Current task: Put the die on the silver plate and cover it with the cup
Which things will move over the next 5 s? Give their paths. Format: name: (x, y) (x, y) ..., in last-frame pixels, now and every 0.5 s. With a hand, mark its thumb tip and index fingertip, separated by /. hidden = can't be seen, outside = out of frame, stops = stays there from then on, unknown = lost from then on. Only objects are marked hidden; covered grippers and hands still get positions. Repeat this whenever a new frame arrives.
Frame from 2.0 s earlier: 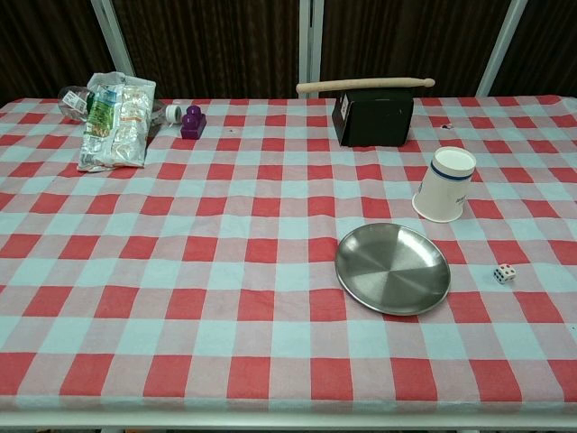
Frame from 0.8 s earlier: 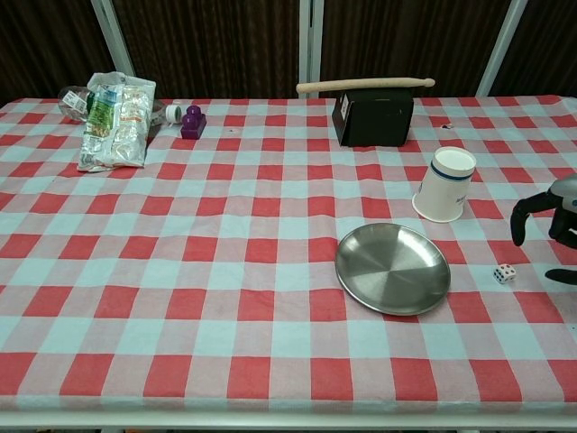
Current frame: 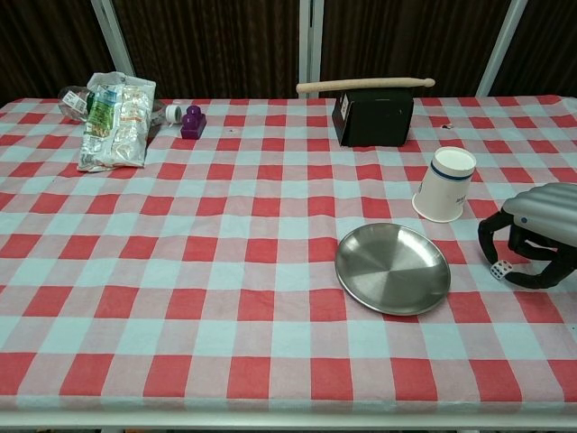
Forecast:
white die: (501, 269) (434, 258) (403, 265) (399, 266) (399, 266) (399, 266) (399, 266) hidden hidden hidden hidden
white paper cup: (444, 185) (444, 185) (444, 185) (444, 185) (444, 185) (444, 185) (428, 178) (404, 231) (386, 246) (385, 233) (381, 252)
silver plate: (393, 269) (393, 269) (393, 269) (393, 269) (393, 269) (393, 269) (393, 269) (393, 269) (386, 263) (382, 265) (381, 262)
robot hand: (507, 276)/(494, 262) (439, 263)/(426, 250) (416, 248)/(371, 202) (464, 192)/(434, 138) (477, 186)/(452, 140) (463, 188)/(443, 150) (447, 181)/(426, 143) (428, 233)/(395, 193) (406, 255)/(372, 214) (405, 242)/(371, 203) (403, 260)/(365, 221)

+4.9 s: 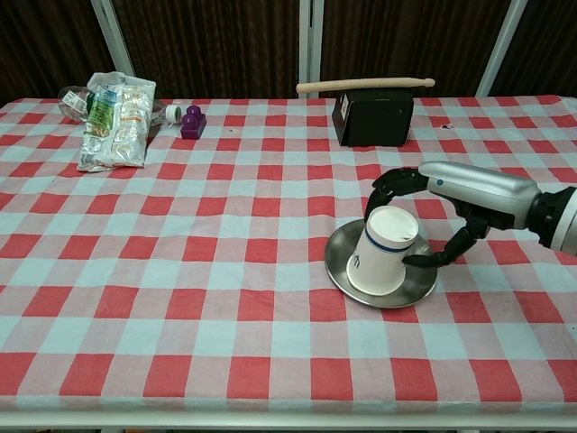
white paper cup: (381, 252) (380, 253) (380, 256) (376, 253) (379, 266) (380, 251) (380, 249) (379, 253) (379, 240) (397, 224) (418, 208)
silver plate: (381, 262) (381, 262) (379, 270) (379, 270) (374, 280) (377, 266) stops
robot hand: (404, 260)/(365, 220) (402, 262)/(363, 222) (402, 265)/(363, 226) (398, 262)/(359, 223) (401, 275)/(361, 235) (402, 259)/(363, 220) (402, 258)/(363, 219) (401, 262)/(362, 223) (401, 249)/(364, 210) outside outside

